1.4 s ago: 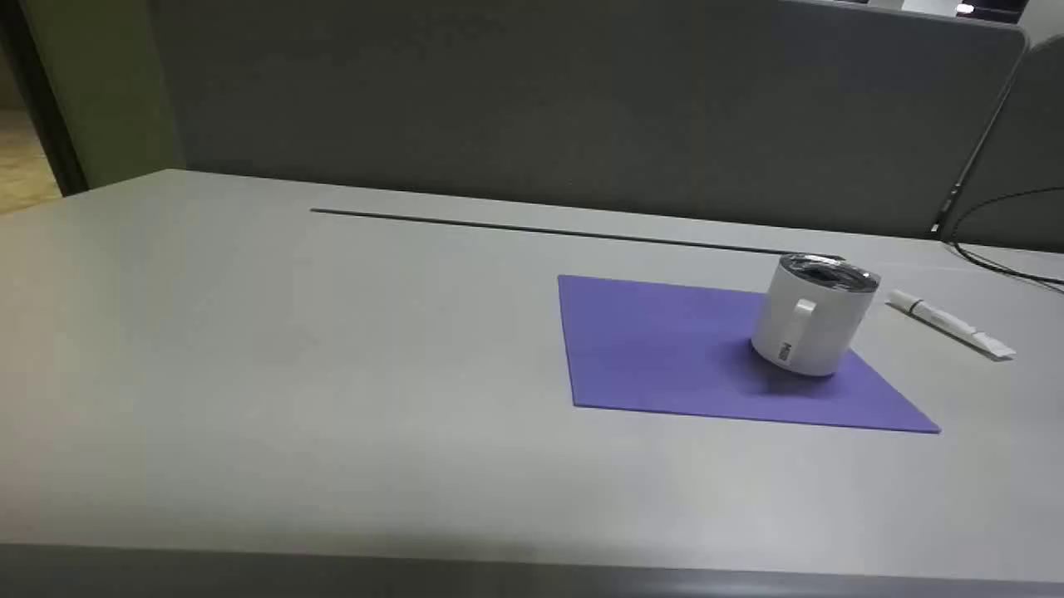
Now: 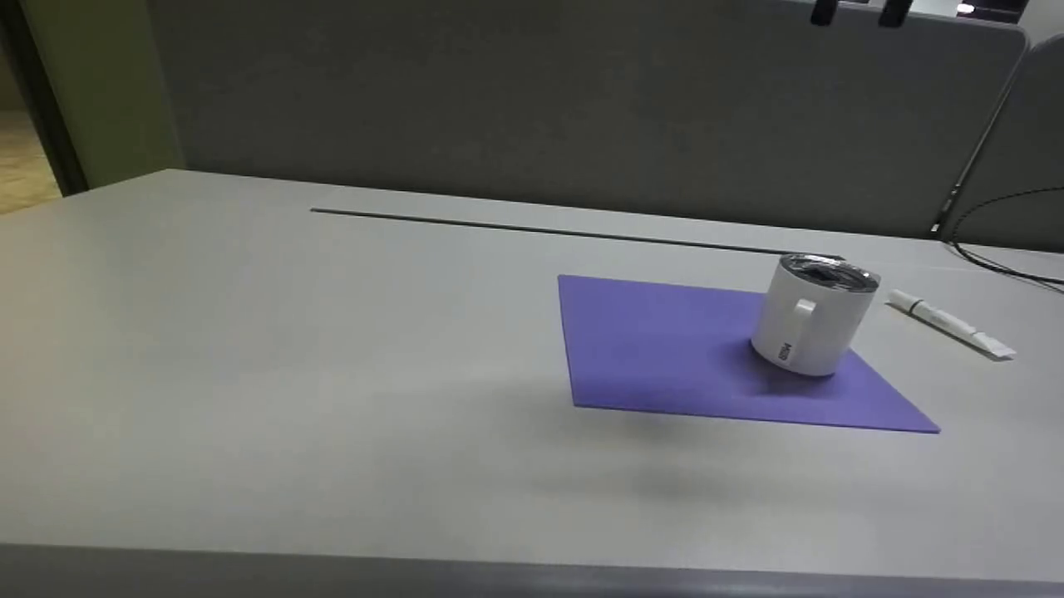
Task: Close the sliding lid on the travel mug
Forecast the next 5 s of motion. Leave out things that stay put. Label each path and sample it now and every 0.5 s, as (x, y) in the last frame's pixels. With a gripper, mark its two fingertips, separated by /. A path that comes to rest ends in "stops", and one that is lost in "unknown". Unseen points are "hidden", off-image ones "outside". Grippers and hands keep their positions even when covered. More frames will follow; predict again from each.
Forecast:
black robot gripper: (820, 23)/(889, 27) (843, 117)/(858, 120) (846, 171)/(858, 173) (855, 202)/(868, 205) (842, 260)/(855, 262) (830, 274)/(843, 276) (822, 277)/(834, 279) (821, 276)/(832, 278) (830, 247)/(855, 248) (822, 216)/(889, 219) (810, 203)/(909, 208)

